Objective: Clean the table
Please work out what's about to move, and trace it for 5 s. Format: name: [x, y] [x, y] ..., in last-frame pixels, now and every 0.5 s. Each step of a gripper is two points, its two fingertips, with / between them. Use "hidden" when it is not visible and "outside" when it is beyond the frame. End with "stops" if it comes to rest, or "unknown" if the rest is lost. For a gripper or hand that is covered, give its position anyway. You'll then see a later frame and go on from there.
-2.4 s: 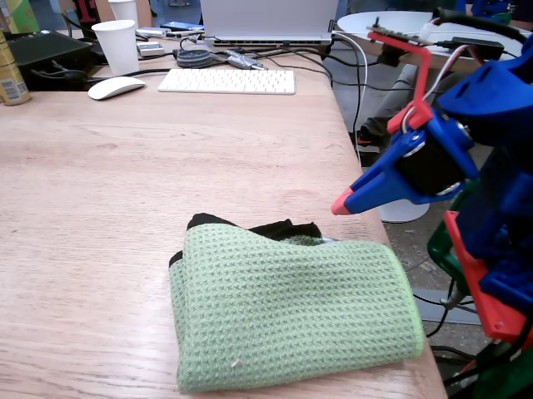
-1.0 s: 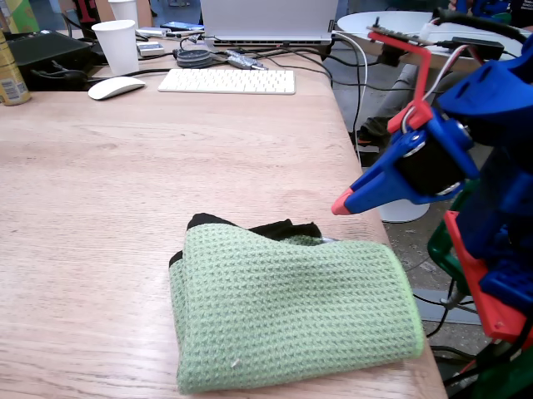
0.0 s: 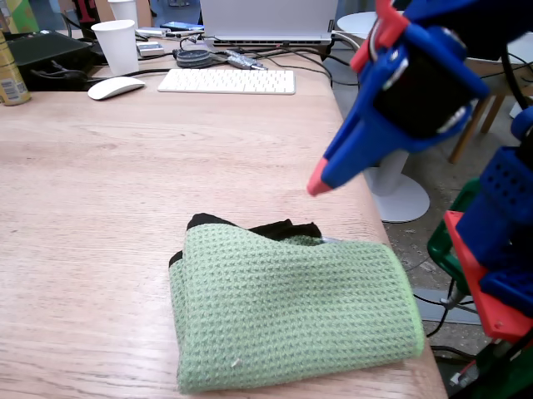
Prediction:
green waffle-weave cloth: [291, 304] [292, 305] [294, 278] [299, 211] [294, 178] [275, 195] [257, 212] [267, 177] [278, 143] [289, 108] [219, 177]
blue gripper with red fingertips: [311, 192]/[311, 187] [305, 289]/[300, 229] [303, 314]/[298, 237] [306, 232]/[309, 196] [301, 188]/[306, 176] [282, 201]/[284, 187] [263, 215]/[261, 198] [273, 182]/[274, 168] [284, 149]/[286, 139] [294, 116]/[298, 110] [230, 188]/[237, 174]

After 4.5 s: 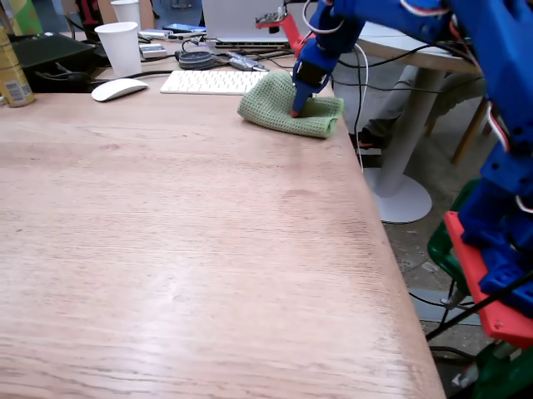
green waffle-weave cloth: [289, 108] [219, 177] [149, 246] [107, 279] [177, 169] [234, 117] [275, 96] [262, 192] [308, 291] [313, 302] [319, 313]
blue gripper with red fingertips: [294, 116]/[298, 110] [230, 188]/[237, 174] [166, 259]/[176, 238] [127, 293]/[139, 269] [192, 177]/[195, 167] [243, 123]/[247, 115] [283, 99]/[287, 92] [288, 198]/[291, 179] [346, 296]/[338, 265] [333, 229]/[329, 209] [321, 163]/[321, 154]

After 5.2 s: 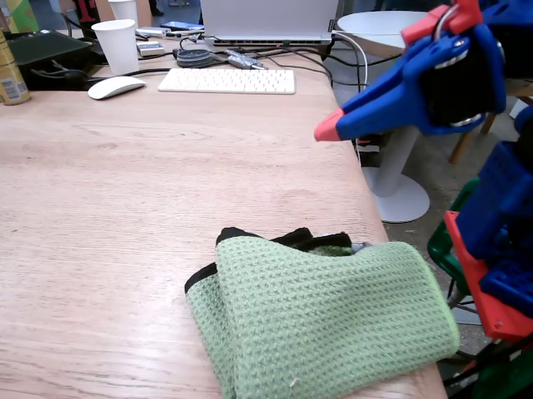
blue gripper with red fingertips: [316, 136]/[317, 131] [319, 162]/[319, 157] [321, 189]/[321, 184] [322, 209]/[323, 204] stops

